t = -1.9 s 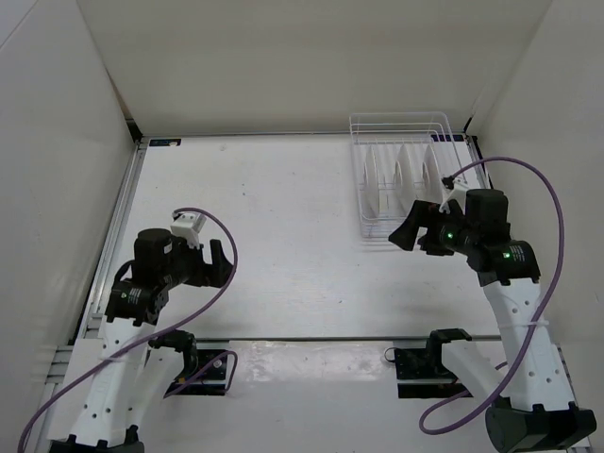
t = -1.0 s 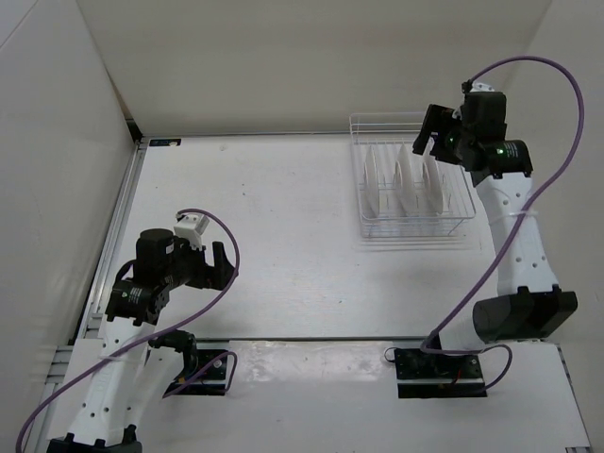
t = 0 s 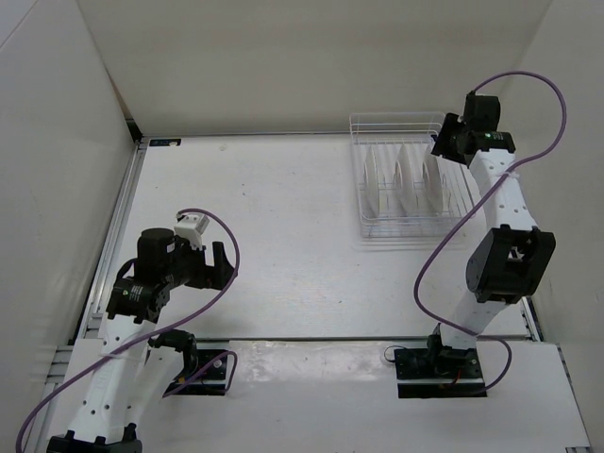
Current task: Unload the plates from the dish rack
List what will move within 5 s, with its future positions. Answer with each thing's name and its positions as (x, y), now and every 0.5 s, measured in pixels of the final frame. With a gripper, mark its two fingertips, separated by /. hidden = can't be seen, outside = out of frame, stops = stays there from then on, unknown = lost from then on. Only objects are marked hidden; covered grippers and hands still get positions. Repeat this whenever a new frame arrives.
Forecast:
green-rimmed plate: (432, 179) (433, 179) (434, 176) (438, 158) (393, 154) (322, 228) (318, 242) (315, 243) stops
robot's right gripper: (434, 151)/(451, 156) (428, 159)/(435, 161) (431, 155)/(432, 156) (431, 141)/(432, 141) (402, 108)/(402, 108) (302, 228)/(302, 228) (292, 240)/(292, 239) (283, 246)/(288, 243) (276, 264)/(290, 255) (298, 179)/(312, 172) (400, 138)/(411, 138)

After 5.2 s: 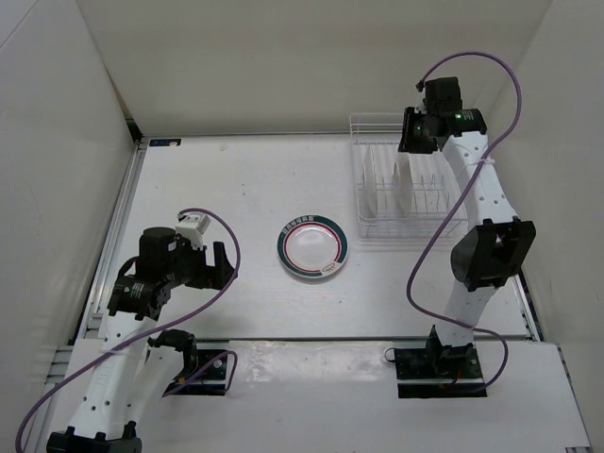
white plate with thin black rim: (370, 180) (370, 180) (370, 180) (371, 179) (374, 174) (373, 157) (346, 171) (327, 226) (317, 231) (323, 233) (331, 241)
robot's right gripper: (399, 150)/(409, 151) (385, 157)/(398, 159) (357, 168)/(372, 168) (366, 169)/(374, 169) (371, 158)/(372, 158) (373, 140)/(374, 140) (332, 171)/(333, 171) (308, 235)/(308, 234) (292, 240)/(293, 240) (296, 240)/(296, 240) (286, 258)/(286, 258)

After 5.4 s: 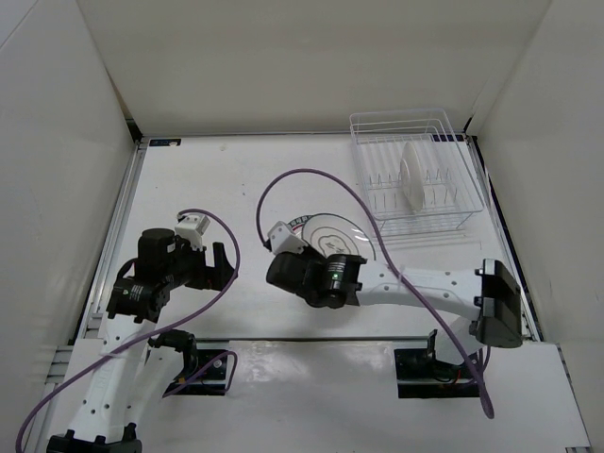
white plate with thin black rim: (338, 246) (381, 282) (395, 297) (391, 293) stops
robot's right gripper: (315, 259)/(316, 258) (356, 289)/(357, 289) (370, 302)/(370, 302) (361, 299)/(363, 298) (354, 299)/(358, 296) (351, 271)/(357, 268) (381, 163)/(393, 161) (402, 155)/(414, 156) (406, 159)/(417, 161) (405, 164)/(409, 164) (403, 159)/(406, 160)

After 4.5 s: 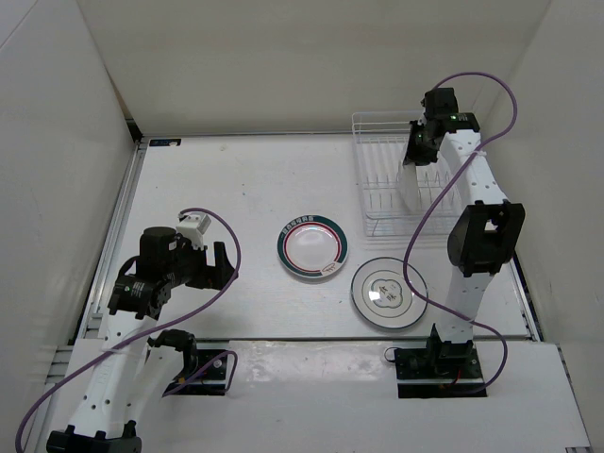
green-rimmed plate: (409, 177) (406, 177) (413, 164) (413, 150) (352, 190) (320, 224) (318, 238) (317, 245) (313, 245) stops
robot's right gripper: (405, 164)/(409, 164) (403, 159)/(406, 160) (411, 143)/(413, 143) (413, 133)/(414, 133) (319, 203)/(319, 203) (298, 233)/(299, 232) (298, 247)/(298, 246) (294, 256)/(302, 245) (282, 258)/(303, 235) (304, 257)/(328, 235) (375, 252)/(408, 238)

